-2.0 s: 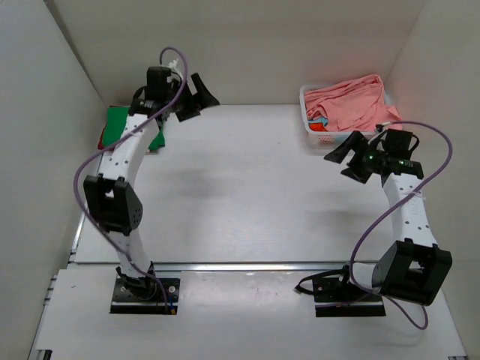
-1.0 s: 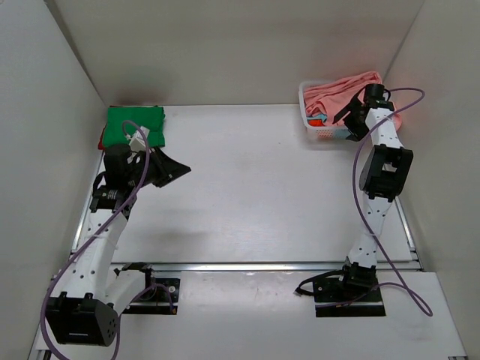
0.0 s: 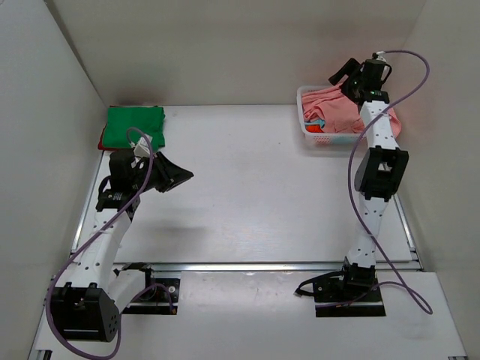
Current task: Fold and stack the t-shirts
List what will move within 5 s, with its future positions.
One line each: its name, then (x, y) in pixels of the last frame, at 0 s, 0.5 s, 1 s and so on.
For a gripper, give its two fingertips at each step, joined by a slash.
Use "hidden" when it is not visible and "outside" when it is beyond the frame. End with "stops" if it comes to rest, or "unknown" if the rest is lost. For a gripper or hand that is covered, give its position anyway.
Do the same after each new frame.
pink t-shirt: (351, 108) (351, 108) (345, 105) (328, 79) (284, 148) (267, 215) (266, 218) (266, 218) (266, 217) (261, 192) (269, 168)
robot's left gripper: (189, 176)/(193, 173) (186, 180)/(194, 174) (191, 168)/(196, 164) (192, 147)/(192, 147) (171, 129)/(175, 127) (205, 171)/(210, 169) (208, 199)/(221, 192) (215, 198)/(225, 193) (215, 194)/(215, 194) (194, 125)/(194, 125) (183, 109)/(183, 109)
robot's right gripper: (331, 79)/(345, 90) (331, 112)/(331, 112) (347, 77)/(347, 77) (337, 26)/(338, 26) (300, 68)/(300, 67) (266, 142)/(277, 145) (261, 184)/(271, 184) (251, 215)/(261, 216) (256, 196)/(256, 196) (307, 133)/(307, 133) (366, 53)/(366, 53)

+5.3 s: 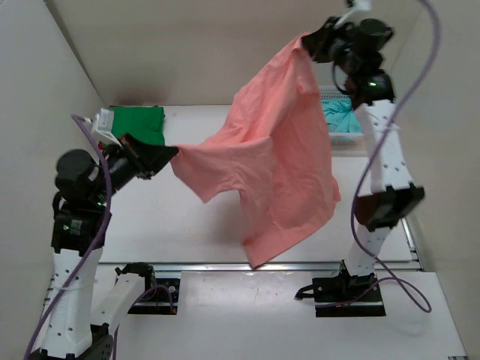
pink t-shirt: (274, 156) (235, 190) (228, 189) (228, 189) (228, 189) (228, 189) (229, 180) (231, 176) stops
robot's left gripper: (176, 146)/(176, 146) (153, 175)/(153, 175) (163, 198)/(163, 198) (164, 196)/(164, 196) (164, 196)/(164, 196) (165, 196)/(165, 196) (164, 212)/(164, 212) (165, 220)/(165, 220) (169, 221)/(169, 221) (169, 222)/(169, 222) (165, 221)/(165, 221)
robot's right gripper: (302, 39)/(302, 39) (253, 133)/(272, 130) (264, 220)/(280, 215) (262, 262)/(275, 255) (276, 237)/(276, 237) (272, 229)/(281, 226) (287, 196)/(296, 194) (303, 192)/(319, 190) (293, 239)/(304, 239) (299, 236)/(309, 237) (305, 238)/(305, 238)

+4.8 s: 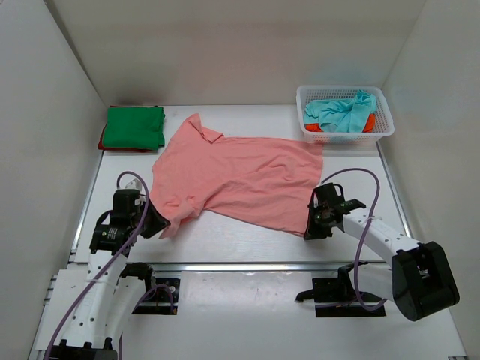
pink t-shirt: (233, 176) (234, 182) (235, 188) (235, 187) (234, 181) (234, 178) (234, 177) (234, 177) (234, 181) (233, 200) (233, 200)
robot's left gripper: (169, 222)/(169, 222) (154, 191)/(154, 191) (158, 216)/(158, 216) (159, 204)/(159, 204) (160, 183)/(160, 183) (162, 180)/(162, 180) (162, 167)/(164, 166) (161, 164)/(168, 157) (184, 205)/(189, 201) (175, 230)/(185, 223) (179, 151)/(186, 142)
robot's right gripper: (305, 237)/(305, 237) (305, 232)/(305, 232) (326, 241)/(326, 241) (330, 230)/(330, 230) (329, 218)/(329, 218) (328, 210)/(328, 210) (327, 207)/(328, 207) (321, 187)/(325, 189) (285, 209)/(291, 211) (303, 232)/(308, 234) (306, 180)/(311, 182)

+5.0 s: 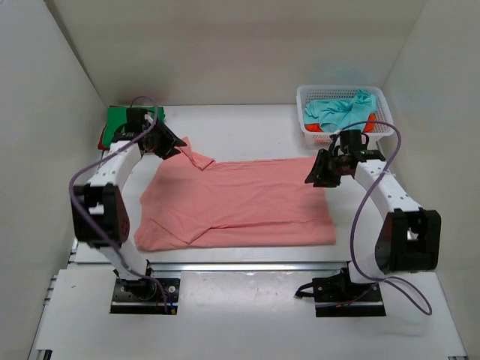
pink t-shirt: (233, 200) (233, 200) (233, 200) (233, 201) (233, 201) (233, 201) (235, 204) (236, 209) (236, 215) stops
robot's left gripper: (179, 151)/(186, 144) (169, 137)/(176, 126) (181, 149)/(185, 143) (185, 149)/(185, 149) (185, 152)/(185, 152) (182, 147)/(182, 147) (173, 156)/(173, 156) (167, 173)/(167, 173) (164, 191)/(164, 191) (162, 202)/(162, 202) (154, 205)/(161, 193)
robot's right gripper: (306, 181)/(311, 184) (307, 175)/(312, 177) (307, 170)/(313, 172) (308, 161)/(319, 166) (311, 157)/(312, 157) (312, 157)/(312, 157) (316, 155)/(316, 155) (318, 169)/(318, 169) (320, 182)/(320, 182) (321, 196)/(322, 196) (323, 199)/(333, 203)

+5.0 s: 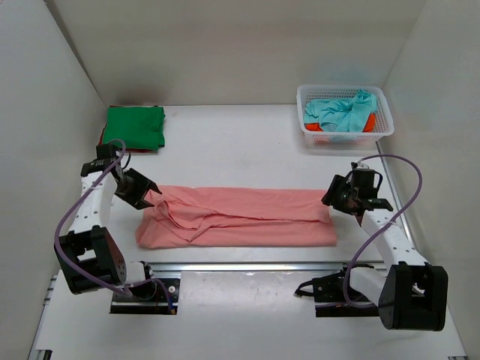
pink t-shirt: (236, 217) (236, 217) (248, 197) (243, 192) (239, 185) (239, 184) (239, 184) (238, 185) (236, 183) (236, 173) (234, 166)
robot's left gripper: (154, 205)/(161, 193) (189, 213)/(197, 205) (213, 162)/(216, 160) (227, 148)/(228, 147) (236, 125)/(239, 123) (211, 192)/(223, 185) (214, 255)/(227, 251) (221, 255)/(222, 254) (214, 259)/(216, 259) (211, 210)/(212, 209) (205, 183)/(206, 183)
robot's right gripper: (323, 199)/(333, 203) (304, 195)/(312, 196) (290, 217)/(298, 218) (255, 243)/(262, 243) (242, 234)/(249, 232) (275, 217)/(290, 216) (279, 252)/(291, 252) (277, 249)/(278, 249) (278, 261)/(278, 261) (271, 212)/(271, 212) (264, 175)/(264, 175)

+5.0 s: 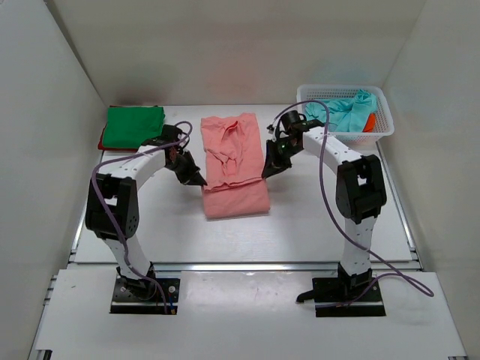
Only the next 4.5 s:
pink t-shirt: (234, 166) (235, 162) (235, 160) (235, 161) (235, 161) (234, 162) (241, 187) (244, 210) (245, 203) (245, 194)
robot's left gripper: (206, 185)/(206, 184) (206, 169)/(213, 161) (208, 189)/(214, 181) (209, 195)/(215, 187) (205, 209)/(211, 201) (212, 209)/(218, 201) (210, 227)/(210, 227) (208, 256)/(208, 256) (214, 222)/(214, 222) (215, 168)/(216, 166)
robot's right gripper: (263, 176)/(263, 176) (263, 148)/(267, 150) (270, 173)/(279, 176) (271, 195)/(281, 197) (269, 198)/(278, 200) (264, 202)/(269, 203) (268, 233)/(268, 233) (278, 267)/(278, 267) (276, 225)/(276, 225) (273, 167)/(274, 168)

